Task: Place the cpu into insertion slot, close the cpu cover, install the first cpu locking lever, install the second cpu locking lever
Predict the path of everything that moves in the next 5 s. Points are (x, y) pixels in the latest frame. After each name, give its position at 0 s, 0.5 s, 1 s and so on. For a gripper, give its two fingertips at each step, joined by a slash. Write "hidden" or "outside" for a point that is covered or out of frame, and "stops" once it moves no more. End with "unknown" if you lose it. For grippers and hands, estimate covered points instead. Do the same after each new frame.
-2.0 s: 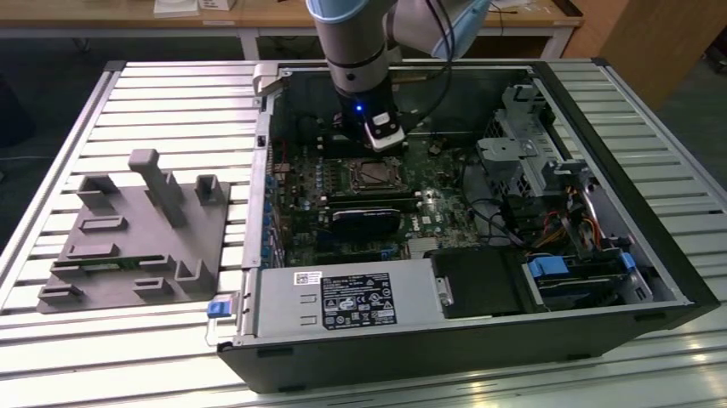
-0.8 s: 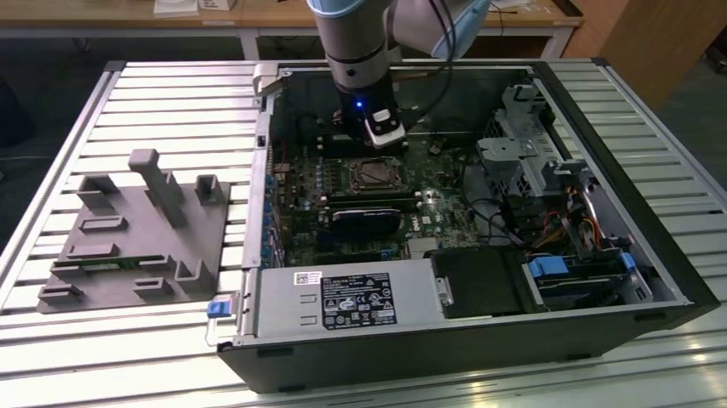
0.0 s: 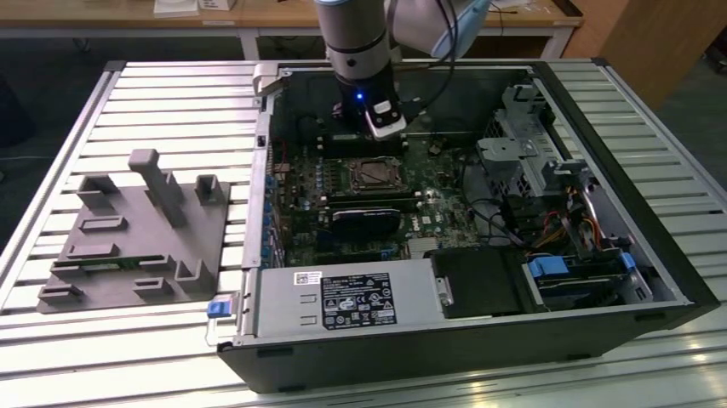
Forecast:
gripper: (380, 153)/(380, 153) (381, 152)/(380, 152) (381, 152)/(380, 152) (379, 153)/(379, 153) (377, 154)/(377, 154) (374, 156)/(374, 156) (372, 158)/(371, 158) (371, 162)/(371, 162) (371, 165)/(371, 165) (372, 169)/(371, 169) (373, 174)/(372, 174)

